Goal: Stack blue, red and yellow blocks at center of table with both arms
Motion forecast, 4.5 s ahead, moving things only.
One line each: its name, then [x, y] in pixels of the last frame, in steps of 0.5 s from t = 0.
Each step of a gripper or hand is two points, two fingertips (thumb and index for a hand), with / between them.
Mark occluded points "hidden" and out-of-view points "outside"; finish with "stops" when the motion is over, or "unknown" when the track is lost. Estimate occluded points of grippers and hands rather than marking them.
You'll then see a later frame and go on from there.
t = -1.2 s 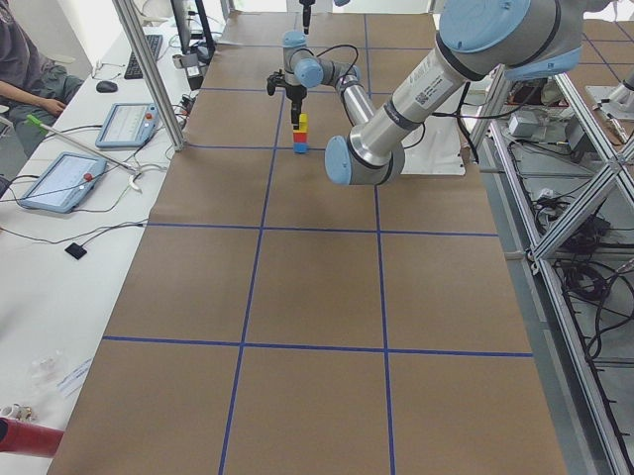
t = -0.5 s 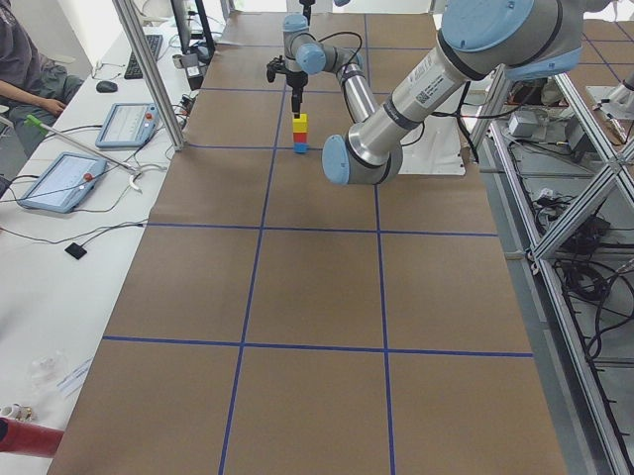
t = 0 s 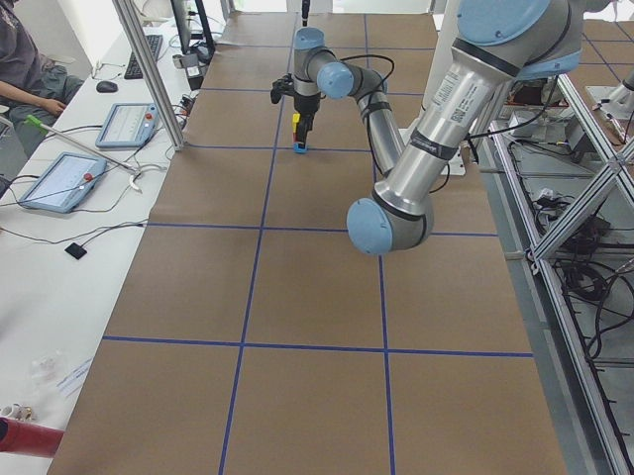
human hand on the right: outside outside [37, 54]/[33, 61] [48, 74]/[49, 80] [60, 95]/[65, 100] [62, 98]/[69, 102] stops
robot's left gripper: [301, 147]/[308, 130] [278, 228]/[291, 205] [261, 290]/[274, 260] [265, 303]/[275, 270] [274, 315]/[281, 281] [275, 316]/[282, 282] [272, 313]/[280, 279] [271, 311]/[279, 278] [271, 310]/[279, 276] [270, 306]/[279, 273]

